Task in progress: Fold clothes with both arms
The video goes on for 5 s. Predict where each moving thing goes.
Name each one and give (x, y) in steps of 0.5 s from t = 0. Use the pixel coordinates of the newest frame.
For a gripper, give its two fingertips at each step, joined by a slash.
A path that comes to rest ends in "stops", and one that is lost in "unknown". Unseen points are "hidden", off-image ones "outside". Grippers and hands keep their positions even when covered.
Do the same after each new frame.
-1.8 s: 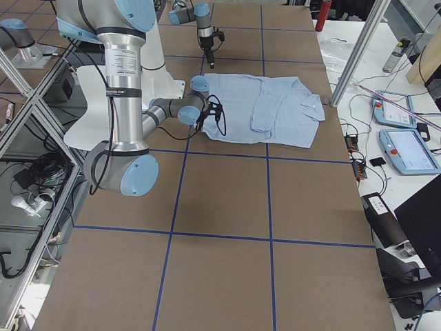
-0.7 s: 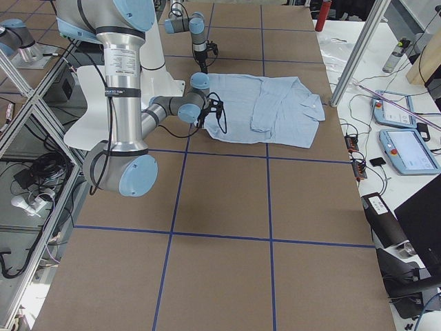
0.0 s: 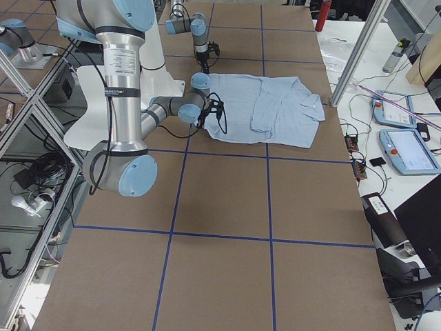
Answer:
robot's left gripper: (205, 74)/(207, 78) (206, 74)/(207, 77) (206, 74)/(206, 78) (206, 75)/(207, 77) (210, 74)/(210, 74) (210, 70)/(210, 70) (217, 68)/(217, 68) (218, 68)/(218, 68) (218, 67)/(218, 67) (216, 65)/(216, 65) (214, 62)/(214, 62)
robot's right gripper: (202, 127)/(202, 128) (202, 127)/(202, 128) (202, 128)/(202, 128) (203, 128)/(203, 128) (205, 126)/(205, 126) (209, 122)/(209, 122) (212, 122)/(212, 122) (214, 124)/(214, 124) (216, 123)/(216, 123) (215, 119)/(215, 119) (213, 115)/(213, 115)

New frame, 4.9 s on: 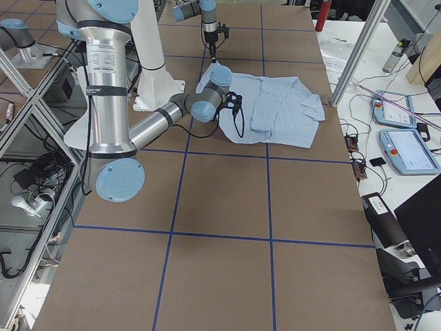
robot's left gripper: (214, 62)/(214, 62) (212, 59)/(212, 59) (208, 56)/(208, 56) (205, 57)/(205, 57) (207, 57)/(207, 57) (211, 56)/(211, 56) (213, 56)/(213, 56) (214, 56)/(214, 56) (216, 55)/(216, 55) (216, 55)/(216, 55) (219, 54)/(219, 54)
robot's right gripper: (213, 116)/(213, 116) (211, 114)/(211, 114) (211, 115)/(211, 116) (211, 115)/(211, 116) (214, 118)/(214, 118) (215, 120)/(215, 120) (216, 121)/(216, 121) (217, 121)/(217, 121) (218, 122)/(218, 122) (219, 122)/(219, 122) (222, 119)/(222, 119)

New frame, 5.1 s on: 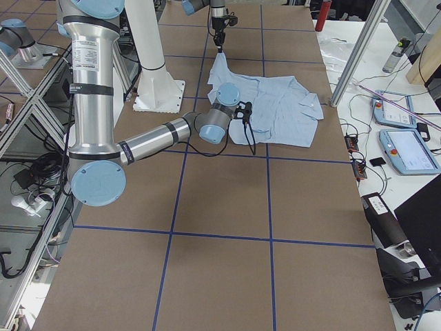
light blue shirt: (265, 106) (271, 107) (276, 106) (281, 106) (282, 107) (284, 108) stops
robot's left gripper: (220, 53)/(220, 53) (232, 52)/(232, 52) (251, 53)/(251, 53) (269, 52)/(269, 52) (279, 58)/(279, 58) (284, 61)/(284, 61) (288, 65)/(288, 65) (290, 66)/(290, 66) stops
robot's right gripper: (223, 119)/(223, 119) (239, 115)/(239, 115) (260, 114)/(260, 114) (282, 116)/(282, 116) (297, 116)/(297, 117) (306, 119)/(306, 119) (302, 126)/(302, 126) (302, 133)/(301, 133) (306, 134)/(306, 135) (308, 130)/(308, 130) (307, 127)/(305, 132)

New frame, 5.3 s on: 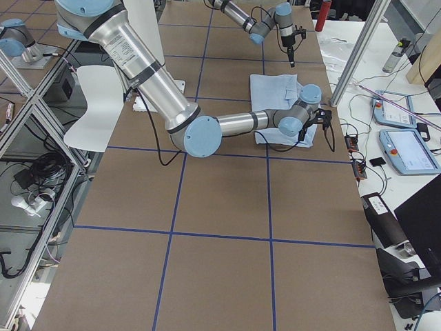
light blue shirt: (285, 111) (285, 111) (285, 111) (285, 111) (285, 111) (274, 116) (247, 126) (230, 133) (225, 135) (219, 136) (218, 137)
robot's left gripper: (292, 64)/(292, 67) (292, 61)/(292, 66) (291, 60)/(292, 65) (291, 60)/(291, 65) (291, 60)/(291, 65) (289, 59)/(290, 64) (287, 58)/(288, 63) (286, 58)/(287, 62) (284, 59)/(285, 63) (258, 73)/(261, 75) (236, 85)/(240, 89)
robot's right gripper: (302, 128)/(299, 140) (277, 128)/(275, 144) (264, 133)/(262, 147) (263, 137)/(262, 143) (262, 140)/(262, 140) (238, 144)/(238, 144) (195, 135)/(195, 135) (162, 122)/(162, 123) (174, 108)/(175, 118) (214, 100)/(216, 118) (234, 102)/(235, 121)

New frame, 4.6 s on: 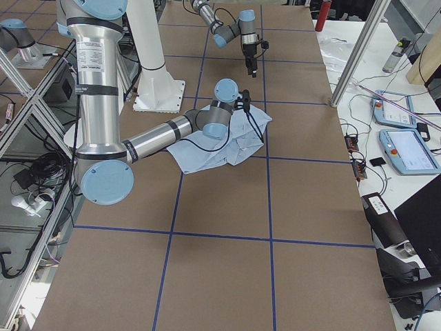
robot's left gripper: (250, 76)/(253, 78) (233, 87)/(238, 91) (234, 90)/(238, 95) stops
robot's right gripper: (223, 101)/(224, 120) (236, 102)/(237, 121) (237, 102)/(238, 121) (238, 103)/(238, 122) stops

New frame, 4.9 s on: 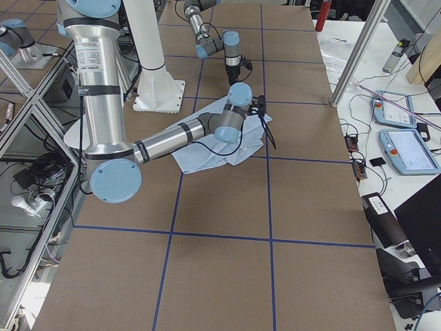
light blue shirt: (218, 137) (223, 131) (227, 126) (235, 119) (250, 111) (253, 111) stops
robot's left gripper: (233, 94)/(236, 97) (234, 95)/(235, 96) (243, 91)/(243, 91) (270, 80)/(270, 80) (291, 82)/(291, 82) (297, 83)/(297, 83) (297, 81)/(299, 83) (296, 74)/(300, 79) (275, 64)/(279, 68) (232, 69)/(236, 72) (211, 80)/(215, 83)

